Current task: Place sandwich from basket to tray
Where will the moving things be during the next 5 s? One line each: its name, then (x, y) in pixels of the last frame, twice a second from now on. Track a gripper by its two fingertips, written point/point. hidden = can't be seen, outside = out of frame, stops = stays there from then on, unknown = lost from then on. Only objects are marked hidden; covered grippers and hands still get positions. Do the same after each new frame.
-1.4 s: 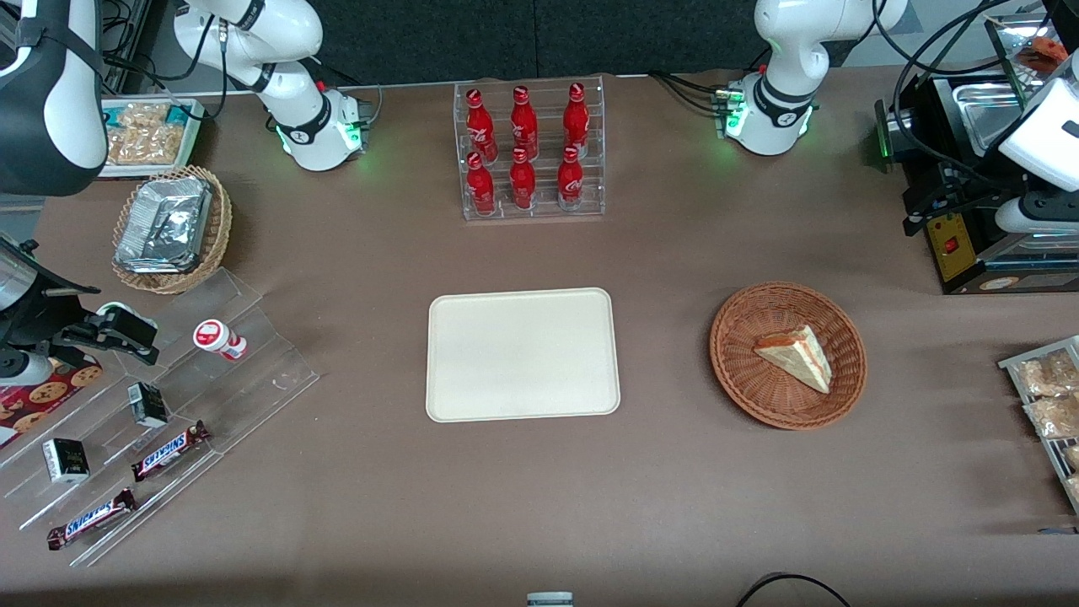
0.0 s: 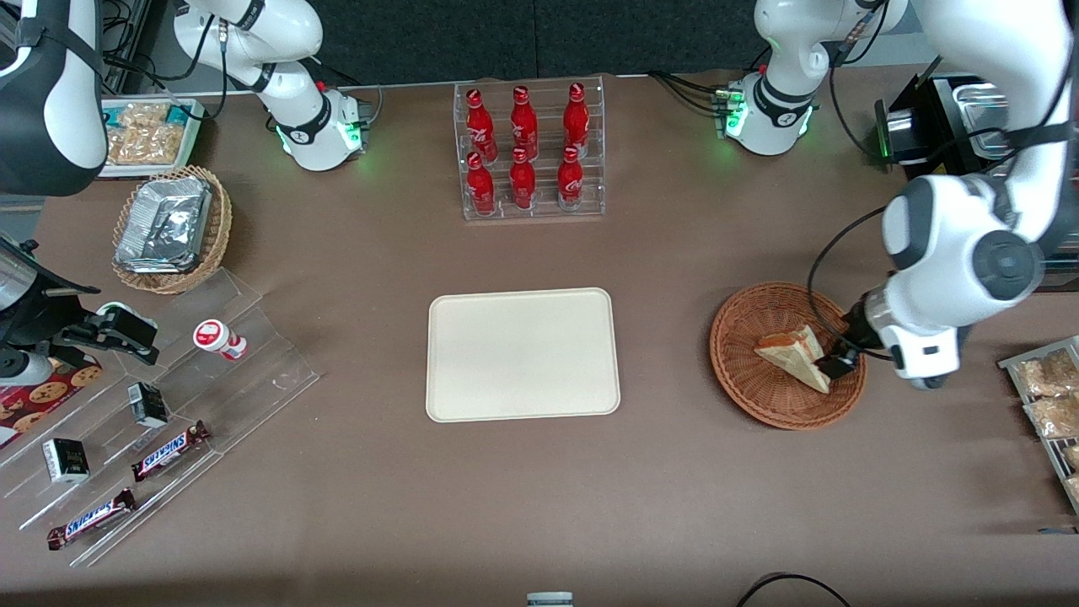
triangular sandwich: (797, 356) (797, 357) (797, 359) (795, 361) (671, 345) (594, 347) (528, 352) stops
gripper: (822, 364)/(846, 322) (791, 360)/(811, 323) (787, 364)/(801, 339) (790, 353)/(801, 345) (661, 313)/(673, 312) (557, 323)/(565, 324) (525, 334)/(533, 334) (512, 339)/(539, 337) (550, 346)/(602, 338) (708, 324)/(763, 322) (835, 273)/(896, 272)

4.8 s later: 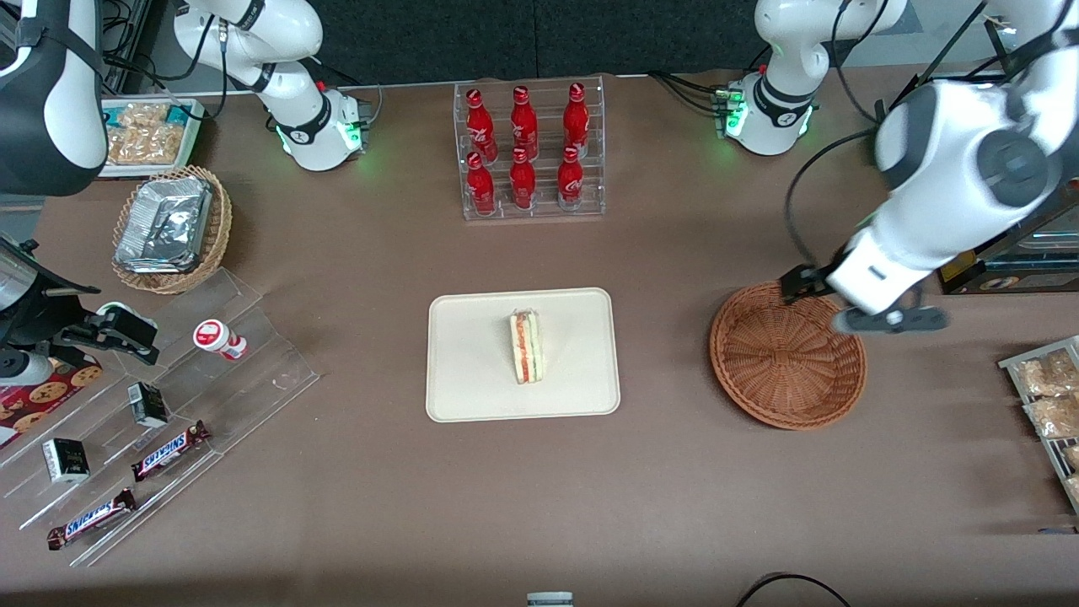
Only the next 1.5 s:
gripper: (788, 300)/(845, 299) (886, 230)/(955, 229) (894, 227)/(965, 226) (903, 224)/(977, 223)

